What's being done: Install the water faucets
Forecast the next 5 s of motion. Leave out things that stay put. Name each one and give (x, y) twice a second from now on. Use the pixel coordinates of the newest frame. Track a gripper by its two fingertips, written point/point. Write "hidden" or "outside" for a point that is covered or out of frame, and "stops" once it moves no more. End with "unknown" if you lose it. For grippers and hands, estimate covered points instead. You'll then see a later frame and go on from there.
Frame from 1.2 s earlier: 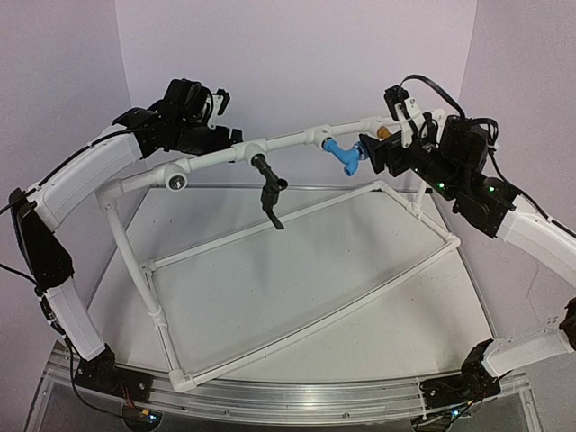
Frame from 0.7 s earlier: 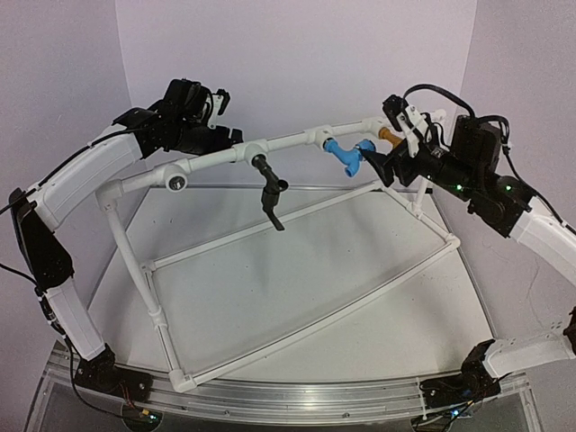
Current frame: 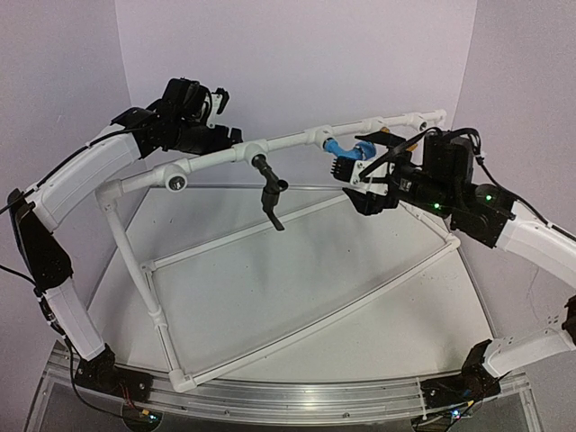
white PVC pipe frame: (278, 247) (278, 247) (278, 247) (278, 247) (278, 247) (278, 247) (277, 244) (275, 224) (275, 213) (272, 227) (272, 227)
blue faucet: (349, 156) (348, 156) (347, 157) (346, 158) (346, 159) (345, 159) (342, 158) (316, 150) (307, 145) (314, 154) (314, 154)
dark gray lever faucet: (270, 191) (270, 191) (270, 191) (270, 191) (270, 191) (270, 191) (267, 188) (235, 170) (226, 161) (232, 175) (232, 175)
orange faucet: (398, 148) (398, 148) (398, 148) (398, 148) (398, 148) hidden hidden (373, 144) (364, 140) (373, 147) (373, 147)
left gripper: (245, 145)/(236, 162) (244, 144)/(235, 160) (244, 144)/(235, 160) (242, 141)/(234, 158) (241, 131)/(232, 146) (228, 129)/(225, 133) (228, 163)/(219, 158) (214, 142)/(205, 143) (210, 136)/(201, 138) (191, 122)/(184, 129) (175, 87)/(110, 122)
right gripper: (342, 188)/(355, 137) (343, 176)/(350, 137) (343, 172)/(353, 145) (338, 170)/(367, 145) (331, 198)/(372, 152) (339, 179)/(382, 153) (341, 167)/(380, 157) (343, 164)/(377, 132) (347, 161)/(379, 130) (354, 153)/(385, 126) (399, 106)/(403, 110)

